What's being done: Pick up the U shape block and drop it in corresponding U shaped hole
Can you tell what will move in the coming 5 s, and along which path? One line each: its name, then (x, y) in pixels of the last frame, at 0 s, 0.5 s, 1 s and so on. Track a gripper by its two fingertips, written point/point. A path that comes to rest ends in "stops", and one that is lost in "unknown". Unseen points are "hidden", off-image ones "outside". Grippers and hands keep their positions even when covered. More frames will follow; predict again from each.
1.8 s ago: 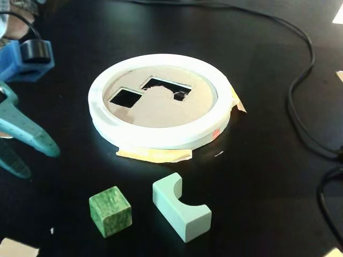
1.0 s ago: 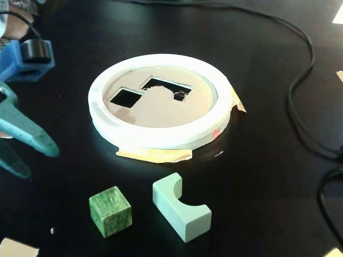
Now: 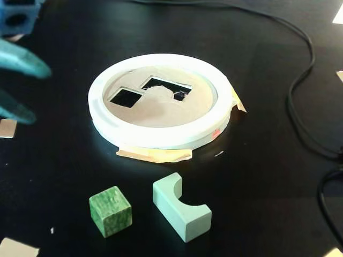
mint green U-shaped block: (181, 208) (181, 208) (181, 208) (181, 208) (181, 208) (175, 209) (164, 211) (152, 190) (139, 164) (137, 64) (131, 11)
gripper: (49, 136)/(27, 155) (123, 113)/(78, 133) (160, 174)/(102, 190) (143, 192)/(86, 203) (136, 202)/(81, 213) (137, 202)/(82, 215) (135, 202)/(123, 205) (146, 198)/(146, 198) (130, 175)/(130, 175) (125, 76)/(125, 76) (119, 24)/(119, 24)

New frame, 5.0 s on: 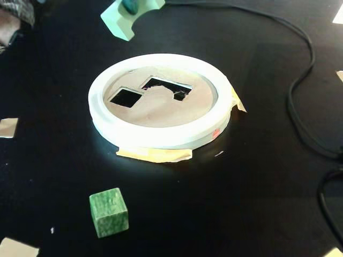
mint green U-shaped block: (131, 11) (142, 26) (153, 43) (162, 61) (159, 76) (162, 82) stops
gripper: (119, 24)/(119, 24) (131, 41)/(131, 41) (166, 63)/(166, 63) (150, 73)/(150, 73) (144, 85)/(144, 85) (149, 88)/(149, 88) (150, 90)/(152, 80) (135, 64)/(137, 53) (100, 55)/(97, 47) (104, 54)/(92, 47) (131, 42)/(103, 35)

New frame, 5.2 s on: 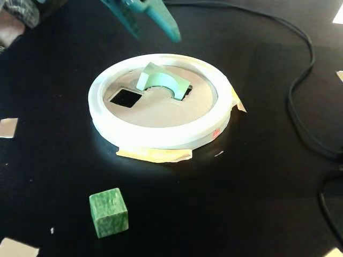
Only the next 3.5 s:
gripper: (138, 46)/(106, 39) (142, 70)/(108, 61) (145, 80)/(112, 70) (146, 87)/(113, 77) (154, 92)/(121, 84) (149, 69)/(114, 61) (115, 38)/(75, 34) (33, 74)/(7, 81)

